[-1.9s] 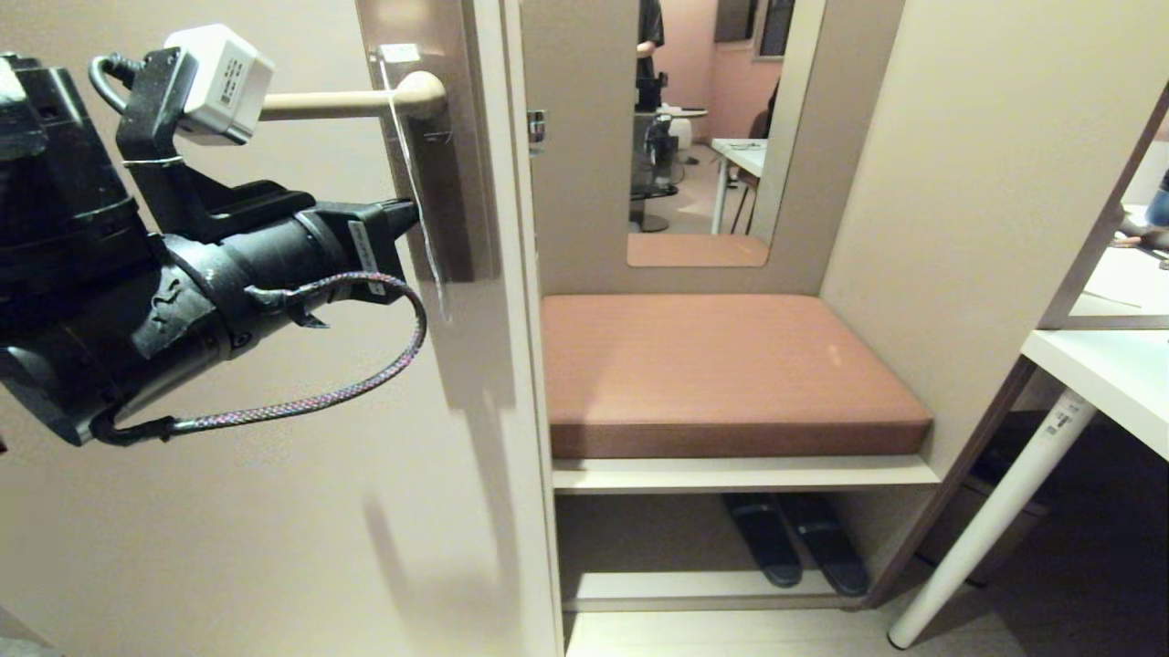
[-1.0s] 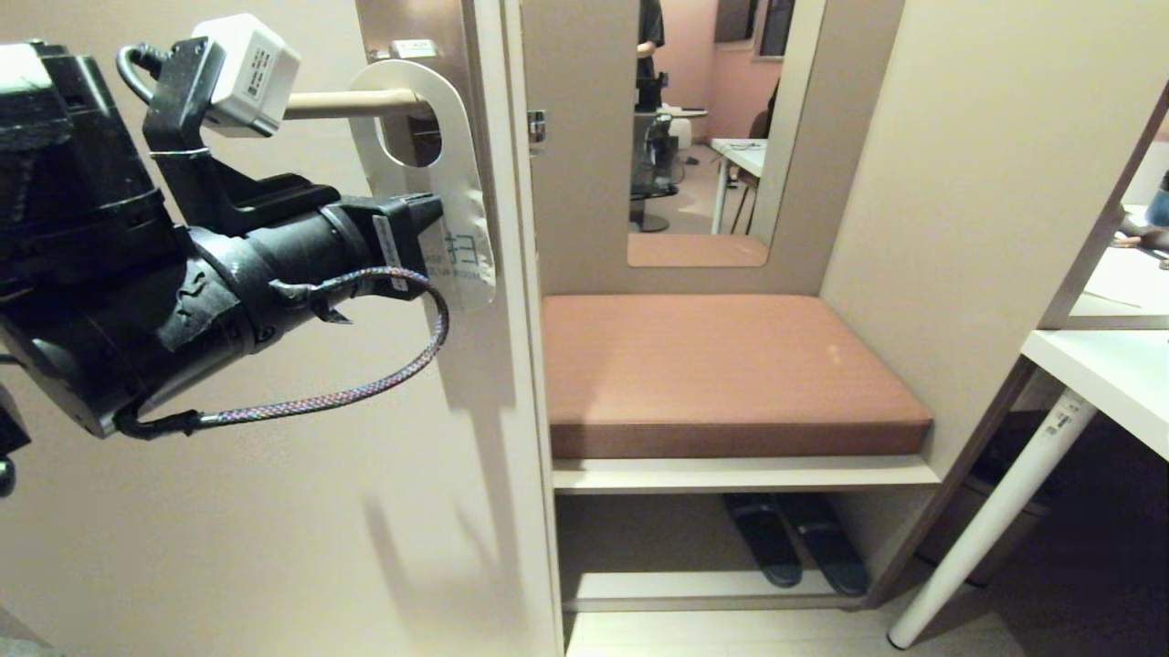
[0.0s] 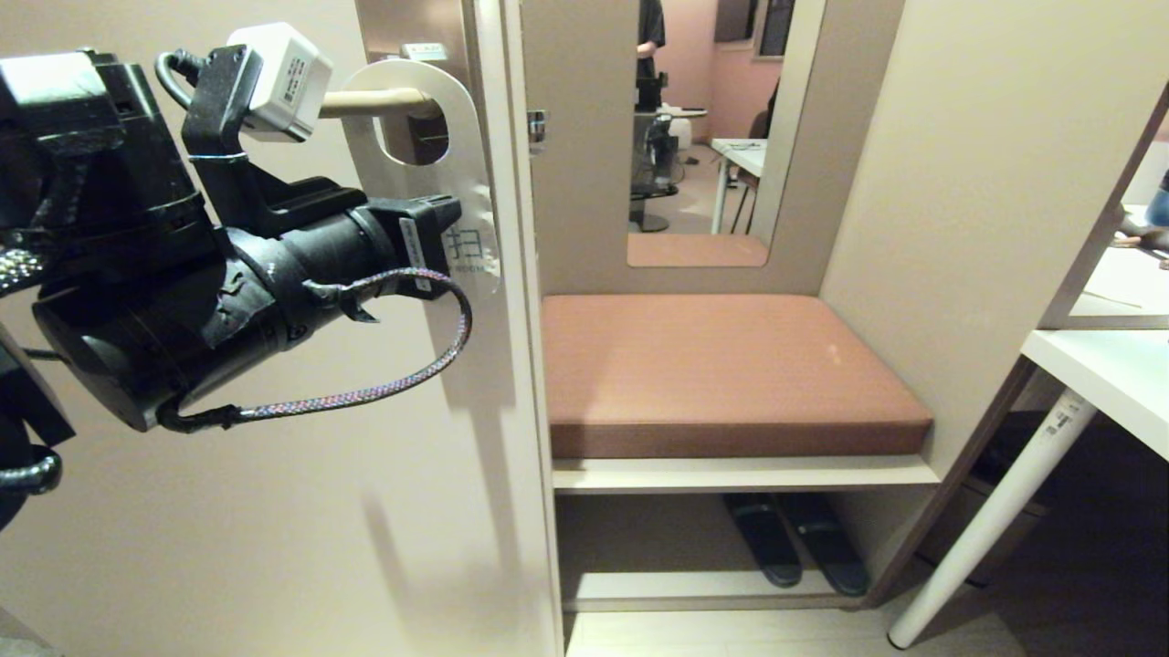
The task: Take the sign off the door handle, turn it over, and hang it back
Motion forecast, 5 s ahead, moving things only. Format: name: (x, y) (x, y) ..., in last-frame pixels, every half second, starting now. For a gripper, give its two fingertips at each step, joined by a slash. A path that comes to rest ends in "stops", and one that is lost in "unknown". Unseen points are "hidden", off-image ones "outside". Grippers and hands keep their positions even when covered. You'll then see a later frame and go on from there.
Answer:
robot's left gripper: (453, 208)/(455, 208) (443, 208)/(445, 208) (379, 230)/(382, 230) (337, 261)/(340, 262) (224, 391)/(226, 391) (98, 592)/(101, 593) outside outside outside outside outside

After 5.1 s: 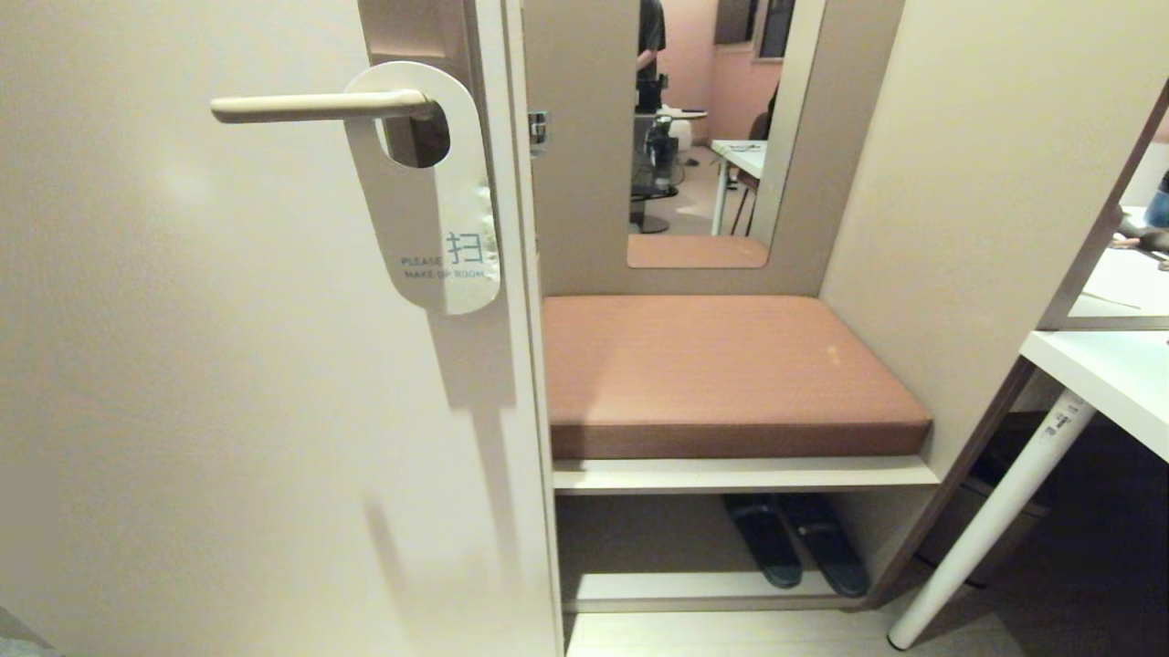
white door hanger sign: (426, 192) (426, 192) (426, 192) (510, 191) (599, 190) (644, 190) stops

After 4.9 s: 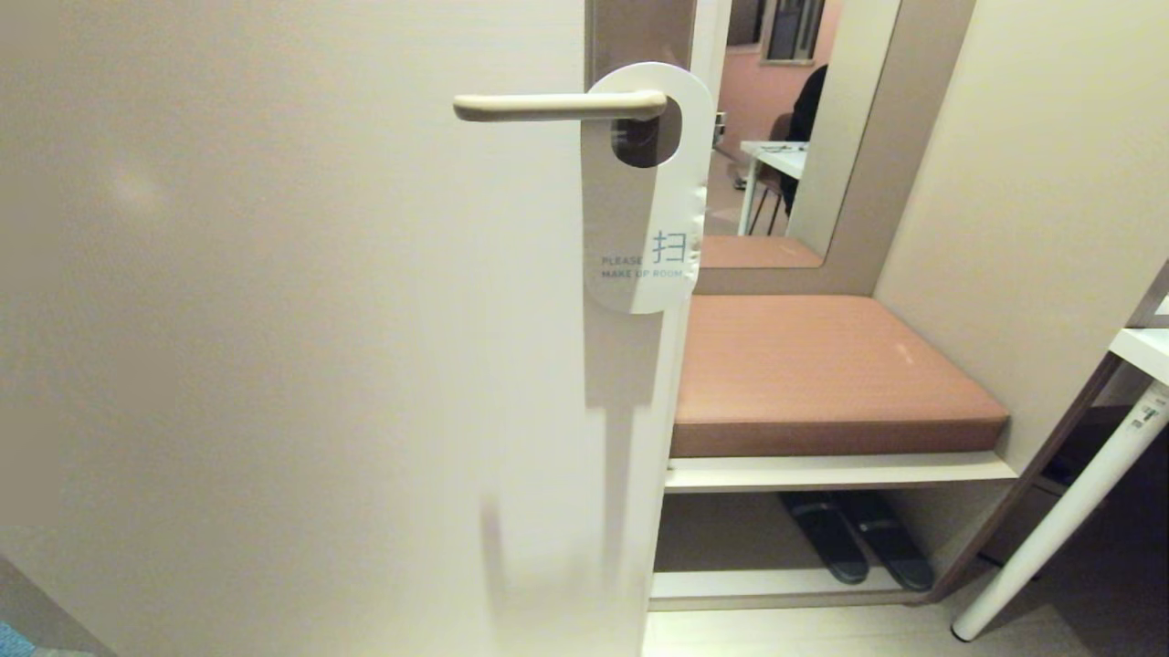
robot's right gripper: outside outside outside (1080, 181)/(1082, 181) (943, 221)/(944, 220) (830, 244)/(829, 243) (756, 244)/(756, 243) (736, 258)/(734, 244) (745, 281)/(736, 235) (728, 298)/(712, 232) (690, 288)/(675, 213)

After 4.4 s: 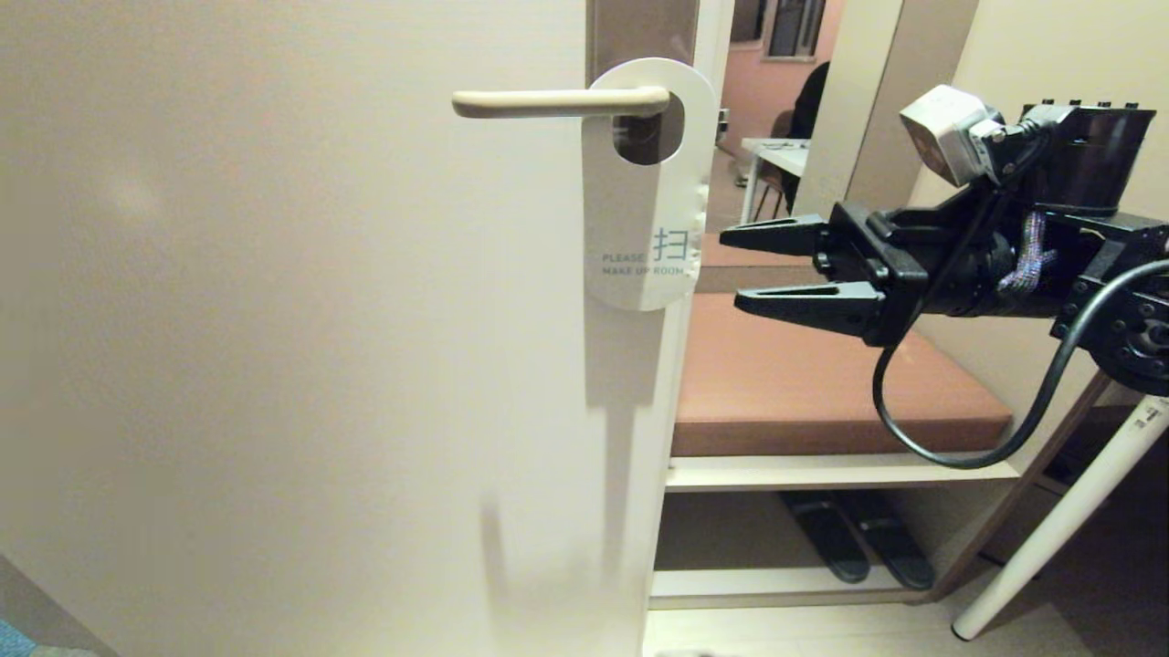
robot's right gripper: (736, 294)/(722, 231) (694, 291)/(679, 216) (698, 291)/(681, 213) (731, 304)/(707, 218) (758, 290)/(737, 211) (735, 289)/(720, 215) (707, 294)/(695, 225) (672, 298)/(661, 223) (641, 292)/(631, 214) (627, 296)/(620, 220) (622, 291)/(616, 216)

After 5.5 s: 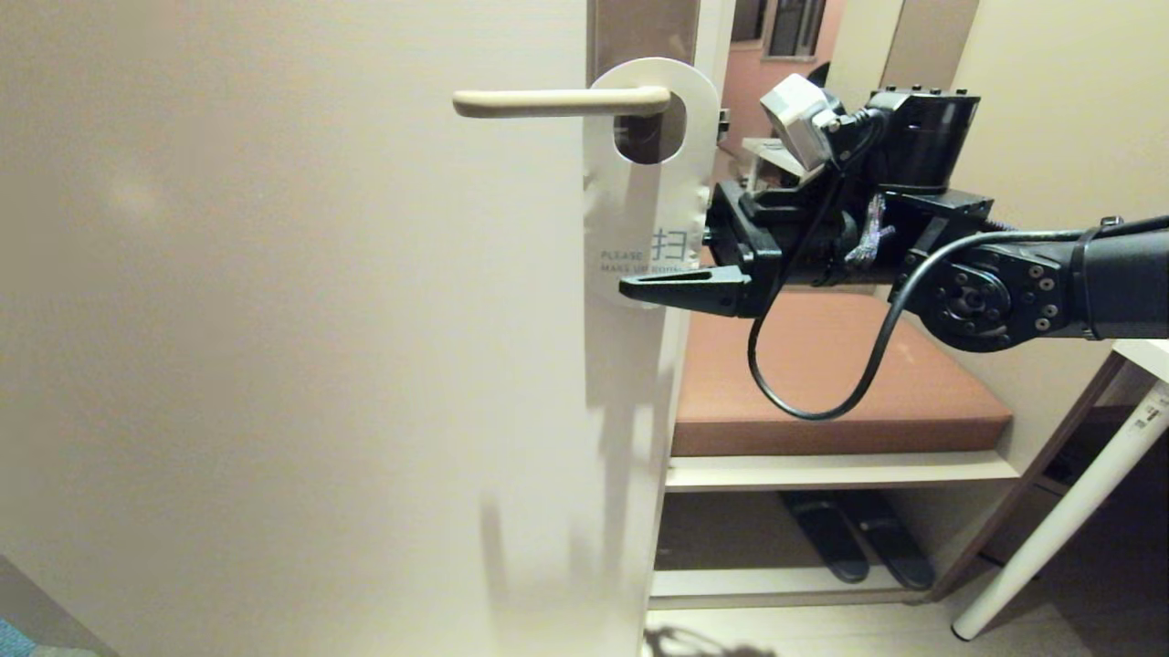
white door hanger sign: (647, 186) (647, 186) (650, 189) (652, 193) (654, 192) (655, 190) (647, 185) (637, 178) (633, 163) (625, 165) (625, 168)
robot's right gripper: (618, 280)/(613, 206) (616, 259)/(613, 217) (615, 241)/(615, 239) (616, 243)/(616, 241) (625, 245)/(625, 242) (627, 235)/(627, 232) (613, 235)/(614, 233) (604, 219)/(605, 218) (598, 204)/(598, 203) stops

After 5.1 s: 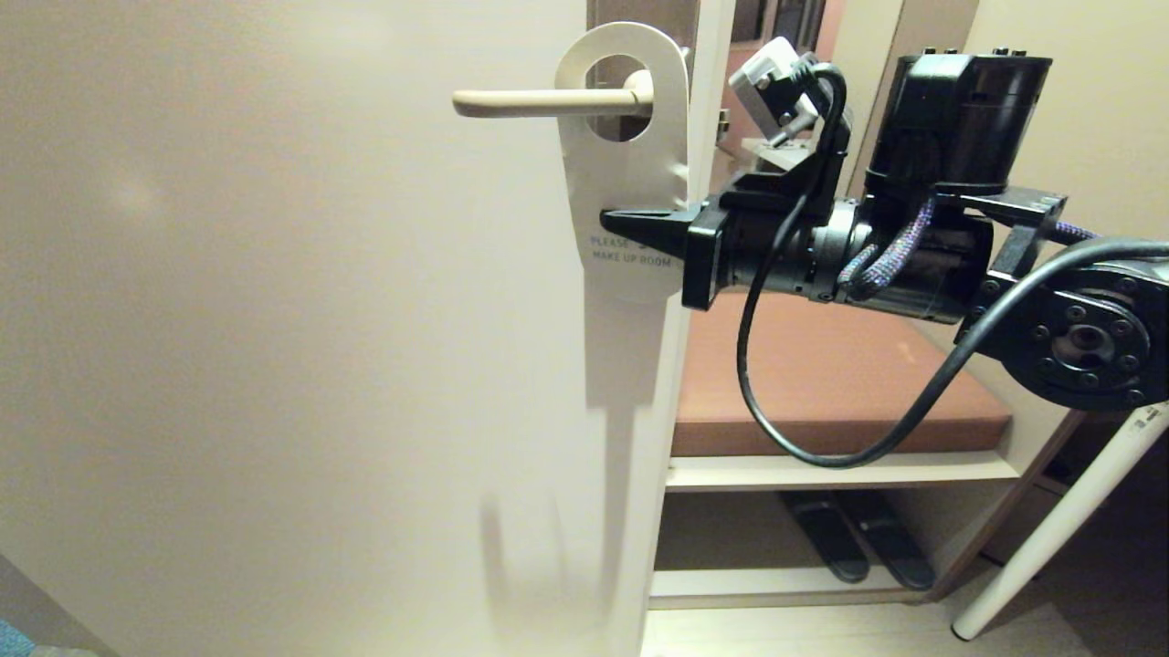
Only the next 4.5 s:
white door hanger sign: (625, 168) (614, 161) (606, 163) (596, 167) (586, 168) (576, 169) (552, 159) (520, 160) (487, 170) (445, 173)
robot's right gripper: (600, 210)/(602, 209) (591, 206)/(594, 205) (576, 206)/(579, 205) (555, 180)/(558, 179) (532, 185)/(535, 185) (558, 187)/(561, 187) (547, 184)/(551, 184) (498, 170)/(502, 169) (449, 165)/(454, 165) (433, 176)/(437, 175)

